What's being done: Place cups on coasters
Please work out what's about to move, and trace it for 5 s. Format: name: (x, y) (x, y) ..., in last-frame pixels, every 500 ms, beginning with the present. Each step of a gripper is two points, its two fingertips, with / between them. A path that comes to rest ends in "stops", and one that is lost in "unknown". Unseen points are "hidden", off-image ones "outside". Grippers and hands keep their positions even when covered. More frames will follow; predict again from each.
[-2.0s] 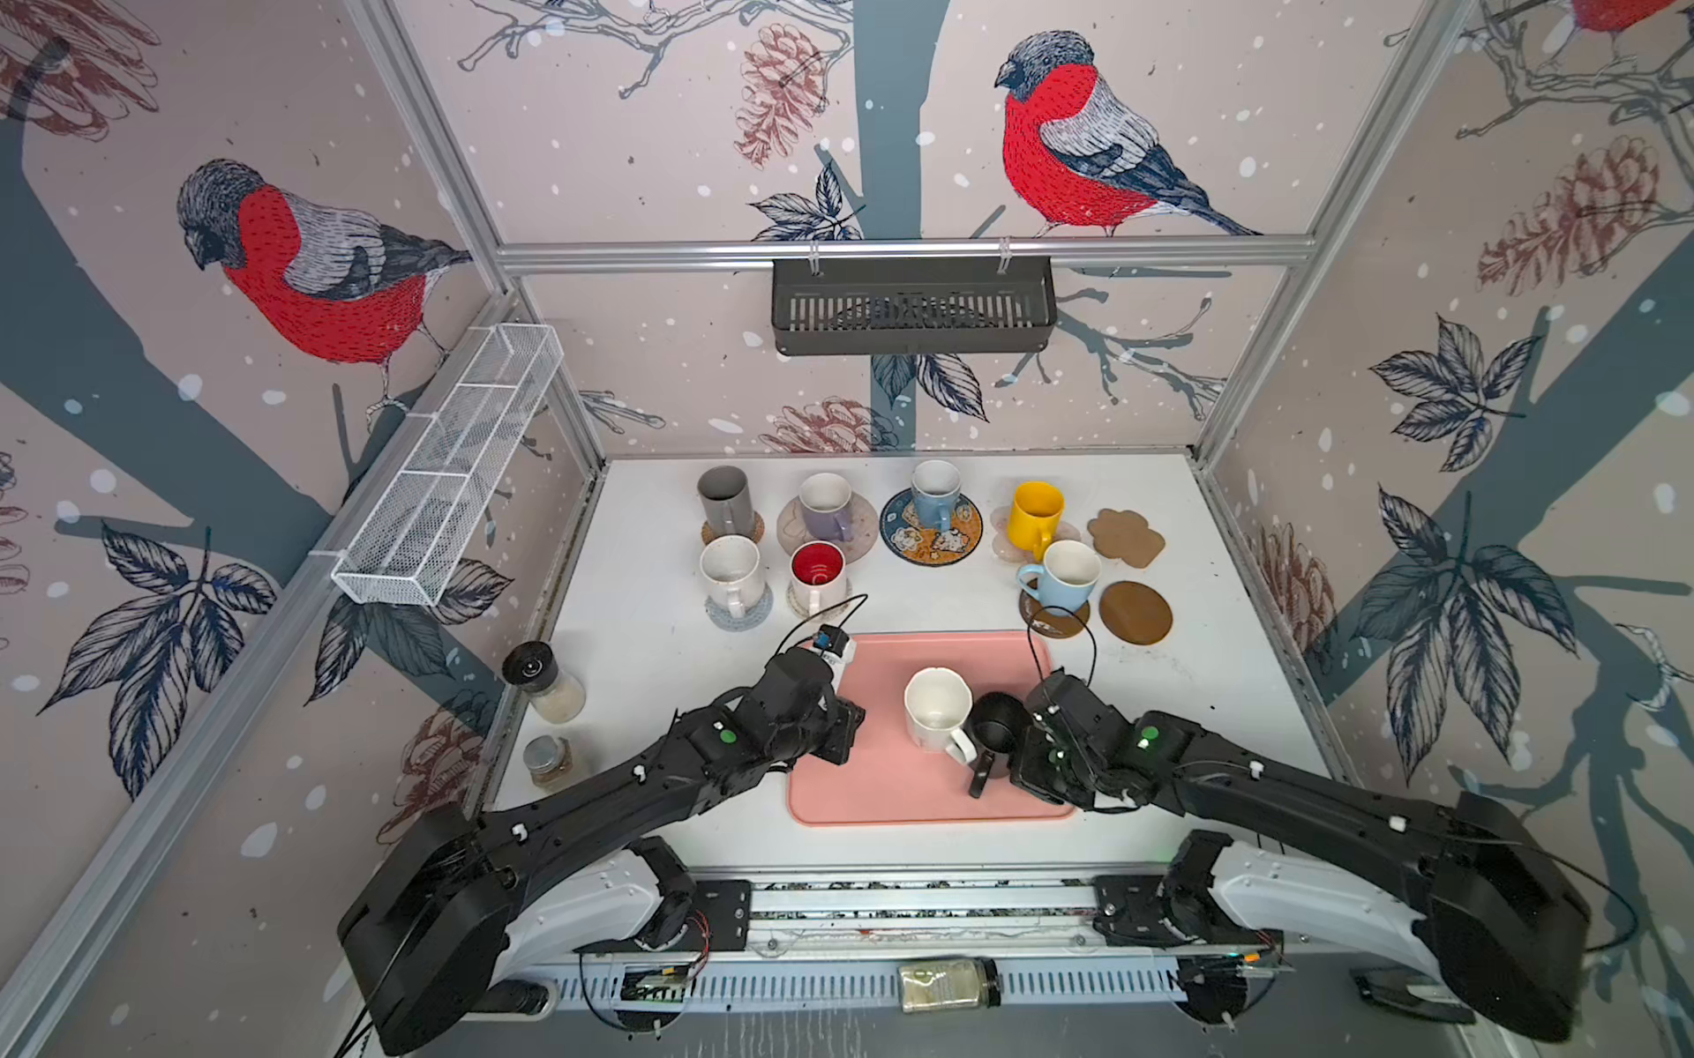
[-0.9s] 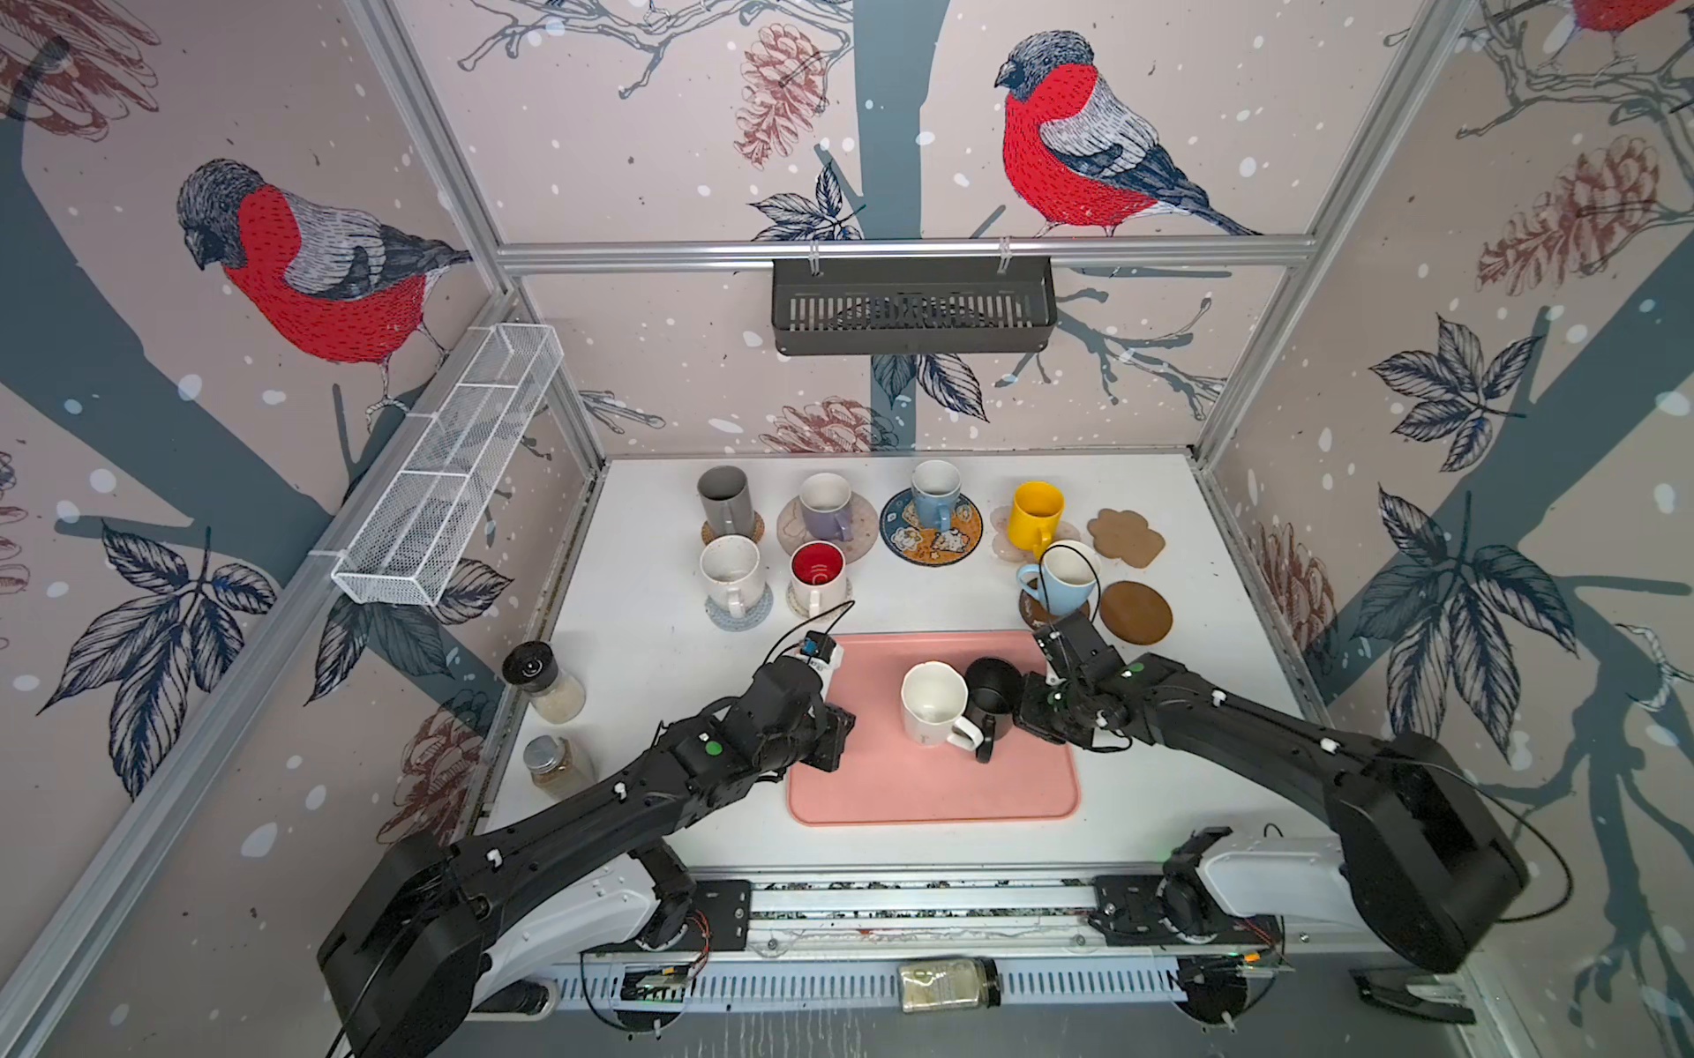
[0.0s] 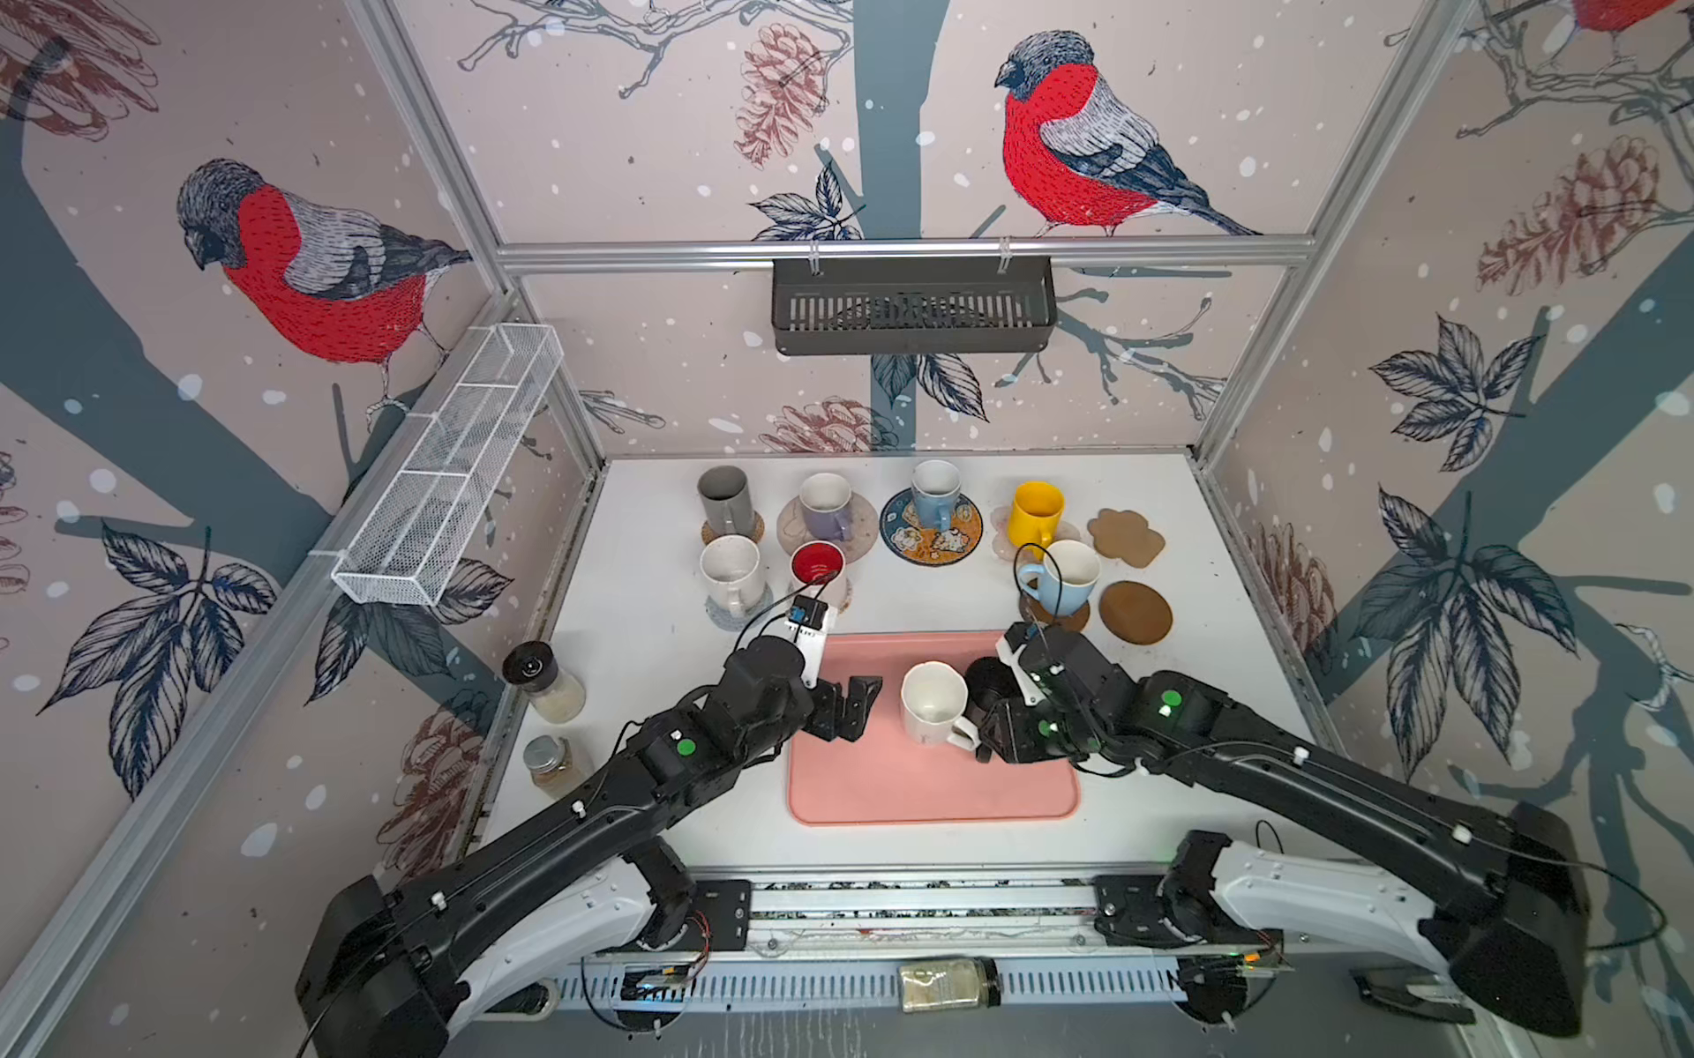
white mug: (937, 704) (937, 704) (937, 704) (933, 700) (928, 697) (924, 693) (981, 594) (1099, 502) (1156, 476) (1149, 484) (1141, 490)
robot's left gripper: (820, 660)/(880, 682) (809, 662)/(870, 684) (806, 668)/(867, 690) (800, 666)/(862, 686) (795, 663)/(857, 680) (790, 658)/(853, 674) (817, 598)/(880, 618) (836, 549)/(899, 573) (806, 550)/(866, 564) stops
robot's right gripper: (980, 733)/(1002, 730) (967, 733)/(994, 726) (952, 741)/(975, 733) (936, 755)/(957, 747) (935, 748)/(944, 744) (930, 735)/(939, 732) (975, 638)/(985, 637) (1100, 536)/(1111, 538) (1146, 499)/(1155, 503) (1136, 510)/(1144, 513) (1122, 513)/(1131, 516)

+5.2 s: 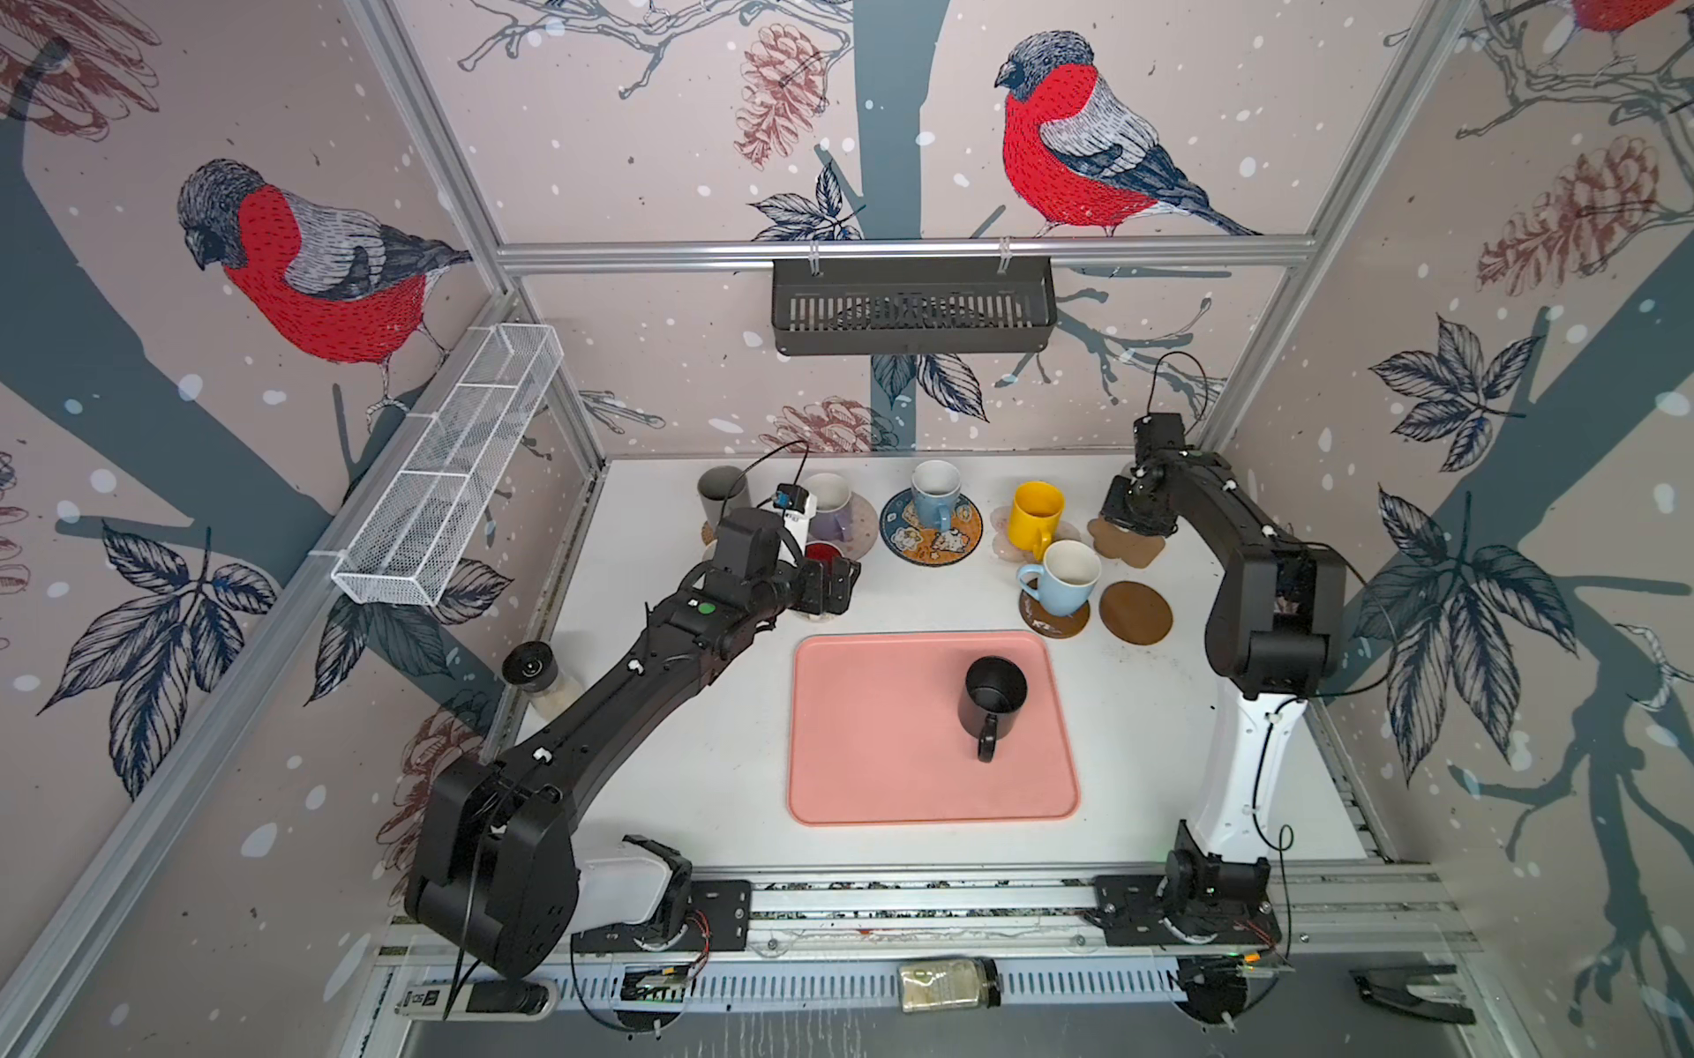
robot's left gripper: (800, 557)/(858, 568) (800, 558)/(859, 569) (800, 557)/(858, 569) (800, 558)/(859, 569) (801, 557)/(859, 569) (820, 564)/(875, 577) (835, 621)/(890, 638) (822, 669)/(877, 683) stops
robot's right gripper: (1119, 518)/(1127, 521) (1120, 530)/(1128, 533) (1120, 532)/(1129, 535) (1110, 529)/(1143, 540) (1109, 525)/(1160, 541) (1122, 529)/(1172, 545) (1076, 581)/(1126, 593) (1015, 688)/(1053, 694) (993, 746)/(1027, 754) (966, 734)/(1000, 742) (974, 734)/(1000, 739)

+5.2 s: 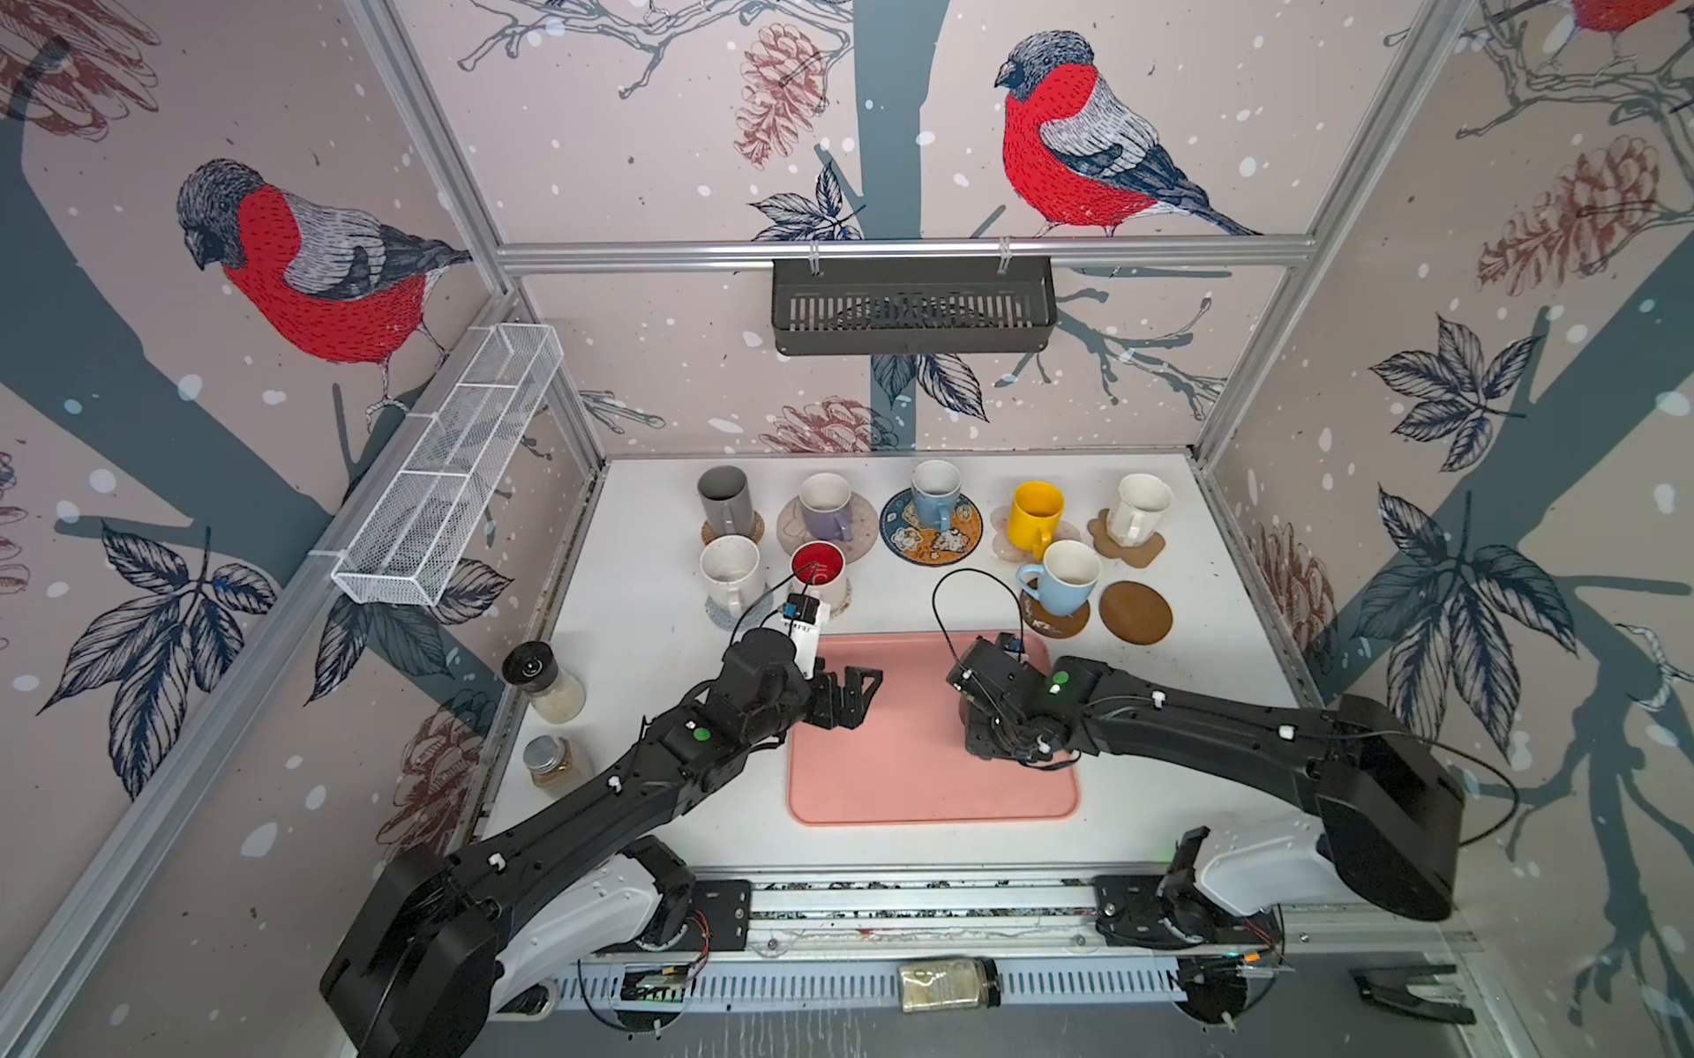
black mug: (993, 698) (995, 696) (993, 679) (1078, 622) (1186, 555) (1202, 572) (1198, 582) (1173, 583) (1159, 585) (1146, 587) (1142, 588)
robot's left gripper: (826, 663)/(880, 676) (826, 663)/(880, 677) (830, 651)/(885, 666) (836, 599)/(896, 620) (828, 541)/(889, 560) (823, 562)/(882, 582) stops
robot's right gripper: (974, 733)/(999, 737) (987, 731)/(999, 732) (989, 718)/(1000, 719) (1039, 626)/(1050, 628) (1171, 581)/(1181, 587) (1196, 596)/(1204, 603) (1189, 596)/(1198, 603) (1139, 603)/(1148, 609) (1129, 604)/(1138, 609) stops

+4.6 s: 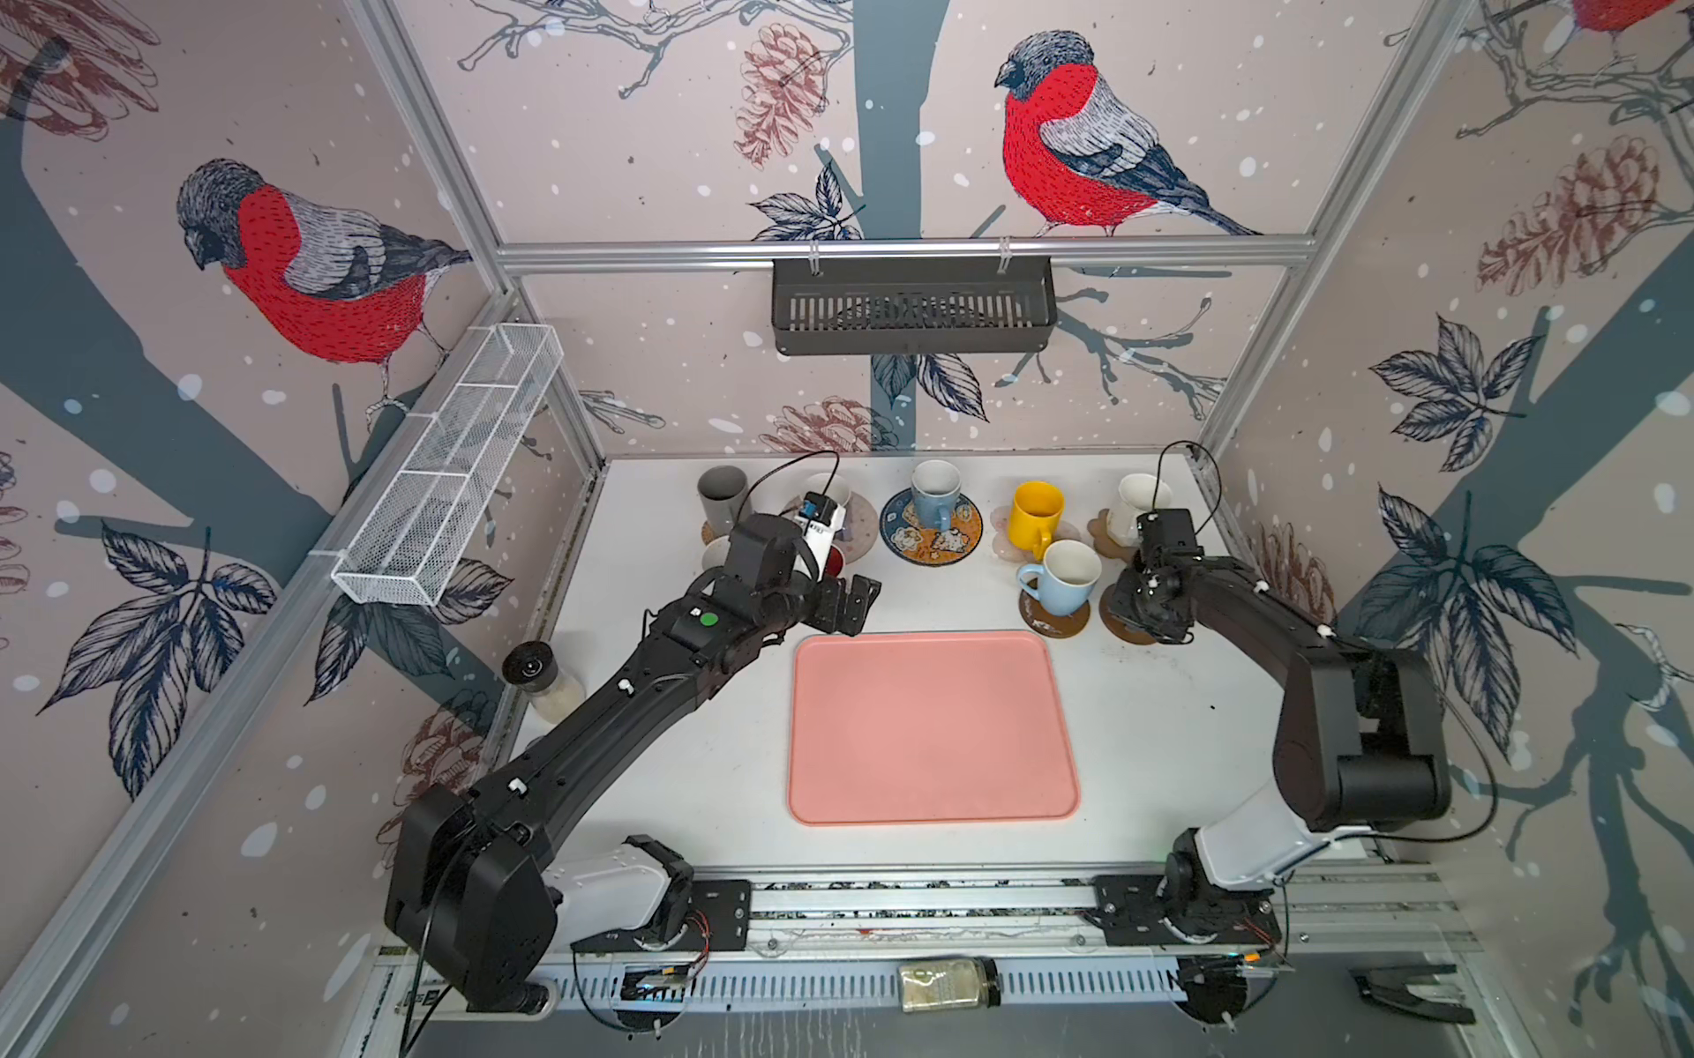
robot's left gripper: (819, 565)/(878, 587) (819, 566)/(878, 587) (820, 566)/(878, 588) (820, 567)/(879, 589) (782, 560)/(847, 579) (703, 635)/(773, 642) (642, 643)/(714, 627) (657, 604)/(723, 602) (661, 598)/(725, 598) stops
robot's right gripper: (1128, 612)/(1138, 616) (1130, 616)/(1140, 620) (1120, 613)/(1144, 623) (1118, 597)/(1166, 618) (1159, 562)/(1223, 594) (1143, 584)/(1204, 612) (1136, 619)/(1198, 641) (1146, 616)/(1214, 639) (1139, 599)/(1209, 617) (1137, 569)/(1205, 585) (1122, 584)/(1188, 598)

